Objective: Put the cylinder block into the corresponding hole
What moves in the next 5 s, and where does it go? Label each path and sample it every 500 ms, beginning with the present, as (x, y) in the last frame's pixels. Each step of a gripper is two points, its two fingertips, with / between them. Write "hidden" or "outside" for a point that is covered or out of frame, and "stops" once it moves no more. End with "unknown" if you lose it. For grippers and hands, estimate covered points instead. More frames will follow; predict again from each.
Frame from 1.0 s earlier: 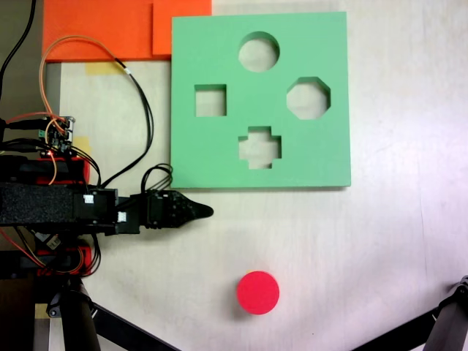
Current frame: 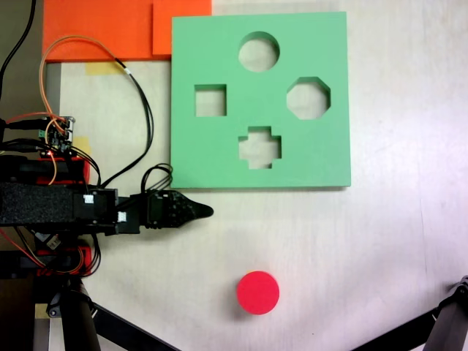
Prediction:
red cylinder block: (257, 292) (257, 292) (257, 292) (257, 292) (257, 292) (260, 295) (268, 289) (270, 240) (263, 151) (257, 62) (258, 37)
black robot gripper: (212, 211)/(212, 211) (217, 214)/(206, 254) (228, 230)/(200, 281) (240, 248)/(194, 304) (263, 267)/(205, 324) (285, 280)/(240, 331) (289, 273)/(263, 320) (286, 221)/(271, 271) (267, 131)/(275, 176) (249, 41)/(279, 81) (248, 16)/(283, 55)

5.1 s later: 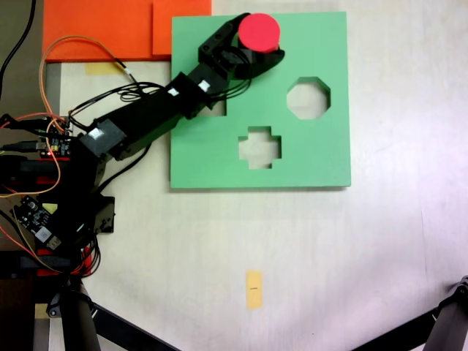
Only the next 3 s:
red cylinder block: (259, 36) (261, 39) (259, 46) stops
black robot gripper: (249, 15)/(284, 53) (251, 19)/(284, 56) (241, 34)/(272, 98) (234, 93)/(251, 154) (228, 217)/(228, 218) (219, 215)/(219, 216) (212, 214)/(212, 214)

